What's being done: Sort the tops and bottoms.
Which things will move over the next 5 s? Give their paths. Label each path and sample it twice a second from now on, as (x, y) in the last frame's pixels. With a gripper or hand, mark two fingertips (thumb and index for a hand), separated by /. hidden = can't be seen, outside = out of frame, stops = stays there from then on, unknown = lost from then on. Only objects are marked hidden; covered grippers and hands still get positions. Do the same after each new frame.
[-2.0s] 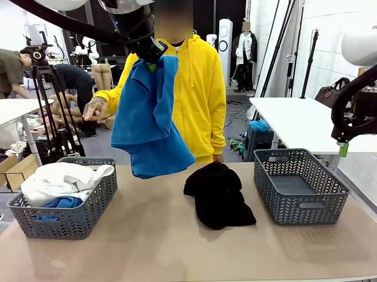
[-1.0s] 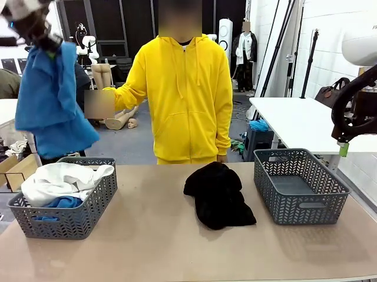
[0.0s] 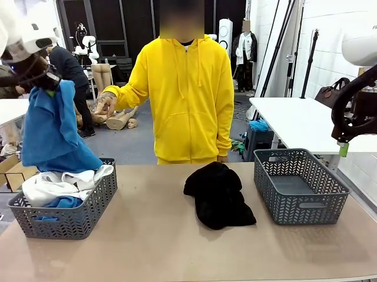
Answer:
blue garment: (57, 135) (60, 149) (63, 163) (65, 174) stops
hand on the left: (109, 116)/(94, 113) (109, 117)/(95, 115) (109, 118)/(96, 117) (110, 119)/(97, 118) (110, 120)/(97, 119) (110, 120)/(97, 120) (110, 120)/(97, 120) (110, 120)/(98, 120) (117, 123)/(106, 125) (135, 140)/(128, 145) (155, 166)/(150, 171)
robot's left gripper: (50, 94)/(47, 93) (49, 151)/(47, 150) (67, 180)/(65, 179) (64, 175)/(62, 175) (65, 172)/(54, 170) (70, 167)/(46, 163) (64, 153)/(36, 149) (53, 130)/(23, 125) (47, 122)/(16, 118) (48, 123)/(17, 119) (5, 120)/outside
robot's right gripper: outside/(344, 156) outside/(344, 156) outside/(344, 156) outside/(344, 156) outside/(344, 156) outside/(344, 156) outside/(344, 156) outside/(344, 156) outside/(344, 156) outside/(344, 156) (335, 136)/(305, 138)

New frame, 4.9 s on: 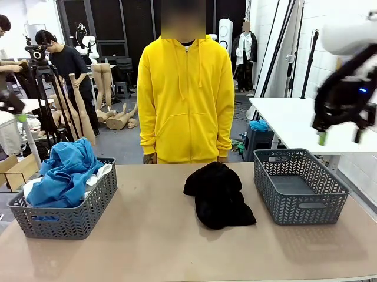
black garment: (219, 197) (219, 197) (219, 197) (219, 197) (219, 197) (219, 198) (218, 198) (217, 199) (217, 195) (217, 178) (215, 143)
robot's left gripper: (22, 120)/outside outside outside stops
robot's right gripper: (356, 144)/(324, 145) (268, 131)/(245, 135) (242, 151)/(225, 157) (241, 151)/(224, 157) (229, 163)/(212, 169) (228, 177)/(212, 183) (227, 179)/(212, 185) (220, 182)/(214, 184) (218, 181)/(215, 182) (220, 149)/(217, 150) (221, 98)/(218, 99)

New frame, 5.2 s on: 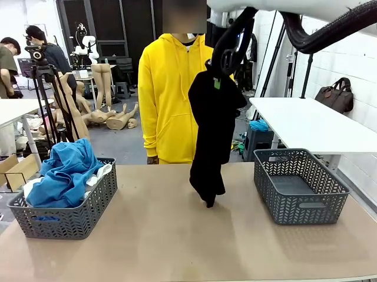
black garment: (214, 129) (212, 124) (211, 118) (210, 115) (210, 115) (212, 114) (220, 111) (265, 99) (302, 104) (300, 130) (298, 153)
hand on the right: outside outside outside (274, 125)/(282, 131) (272, 118)/(282, 122) (272, 118)/(281, 121) (273, 118)/(282, 122) (274, 118)/(283, 122) stops
robot's right gripper: (221, 87)/(218, 88) (217, 73)/(214, 74) (217, 73)/(214, 75) (217, 73)/(214, 75) (217, 73)/(214, 75) (217, 73)/(214, 75) (220, 72)/(217, 73) (278, 52)/(275, 53) (320, 51)/(316, 52) (313, 92)/(310, 93) (305, 140)/(302, 140)

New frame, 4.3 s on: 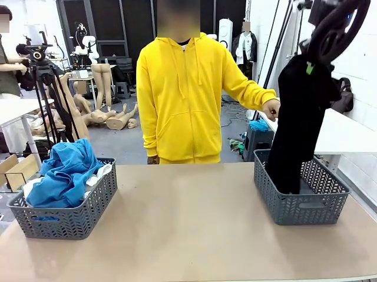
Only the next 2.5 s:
black garment: (301, 120) (299, 143) (297, 167) (296, 178) (296, 184) (296, 184)
robot's right gripper: (314, 73)/(310, 74) (312, 125)/(308, 125) (302, 157)/(299, 157) (302, 153)/(295, 153) (309, 145)/(290, 144) (309, 134)/(286, 134)

